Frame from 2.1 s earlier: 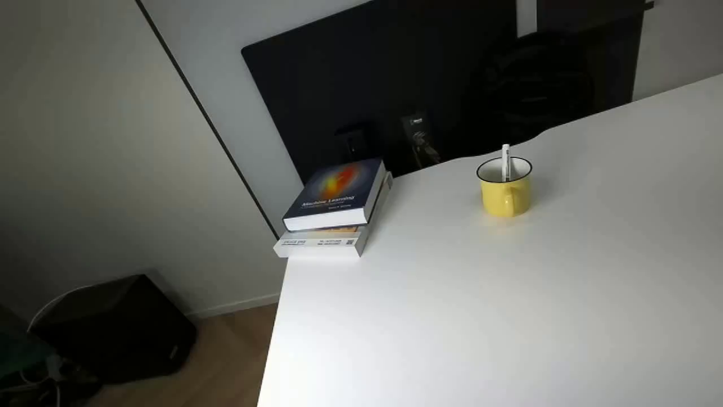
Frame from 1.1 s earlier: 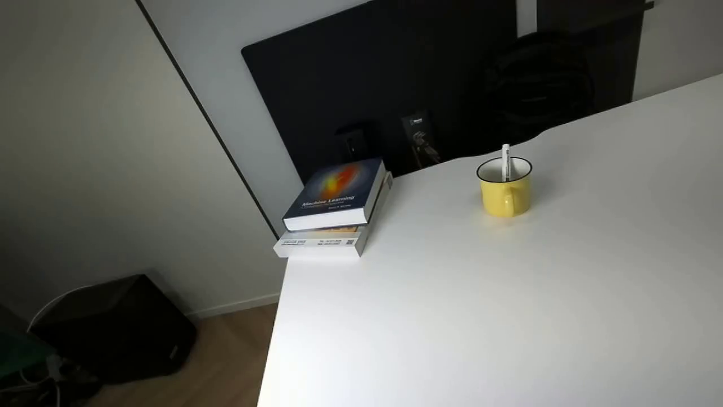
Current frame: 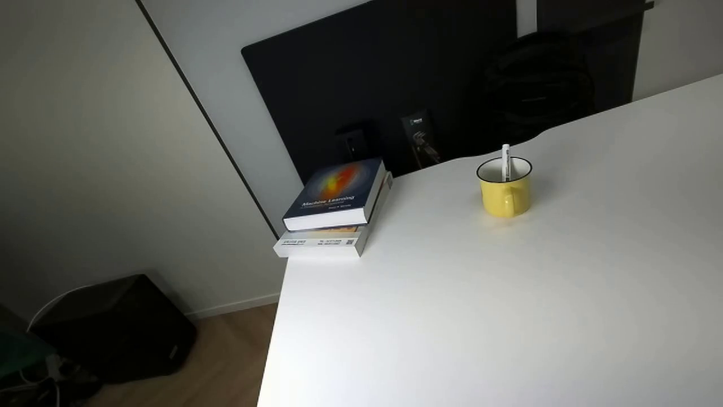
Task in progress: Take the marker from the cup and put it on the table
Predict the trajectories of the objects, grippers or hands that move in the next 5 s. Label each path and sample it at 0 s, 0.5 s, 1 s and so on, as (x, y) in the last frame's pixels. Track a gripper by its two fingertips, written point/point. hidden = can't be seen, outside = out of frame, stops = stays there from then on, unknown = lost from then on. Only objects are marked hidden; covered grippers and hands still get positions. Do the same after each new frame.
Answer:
gripper: outside outside outside outside outside outside outside/(671, 69) (691, 91)/(623, 90) (671, 106)/(608, 104) (671, 110)/(611, 110) (660, 138)/(606, 140)

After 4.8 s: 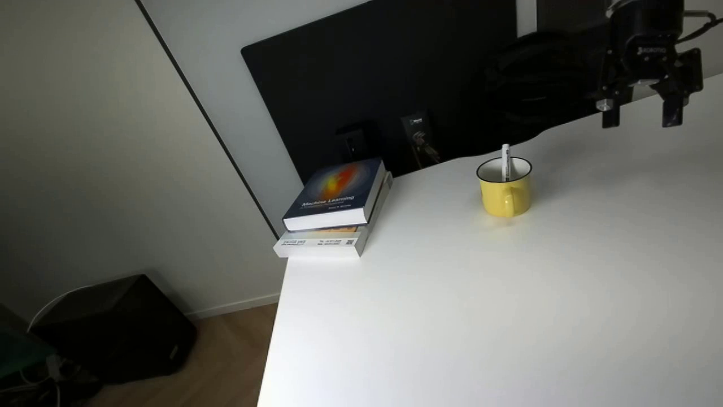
gripper: (671, 126)/(614, 128) (625, 147)/(577, 148) (568, 156)/(527, 159) (535, 148)/(500, 162) (533, 134)/(502, 153) (540, 129)/(508, 146) (537, 139)/(504, 156) (535, 145)/(502, 162) (532, 147)/(499, 164) (529, 140)/(496, 157) (519, 148)/(502, 157)

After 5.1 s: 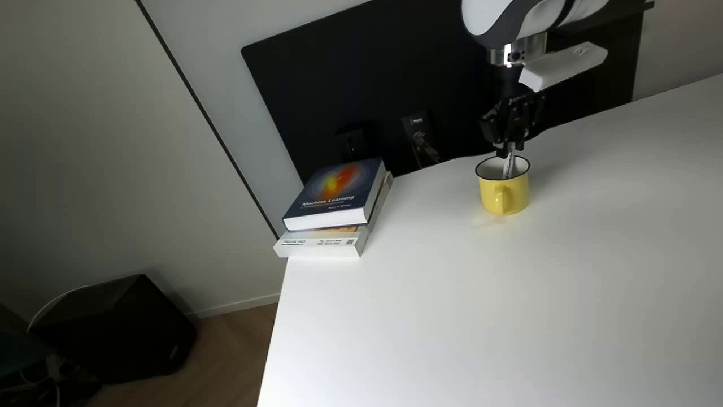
white marker with purple cap: (507, 175) (515, 174) (513, 173) (510, 151) (520, 118) (553, 107) (601, 135) (624, 173) (650, 214) (670, 254) (633, 258)
gripper: (517, 149)/(502, 157) (506, 148)/(498, 152) (499, 148)/(493, 151) (495, 126)/(488, 129) (505, 94)/(497, 98) (535, 79)/(527, 83) (584, 108)/(573, 112) (608, 146)/(597, 149) (627, 193)/(616, 196) (655, 221)/(636, 224) (666, 205)/(616, 216)

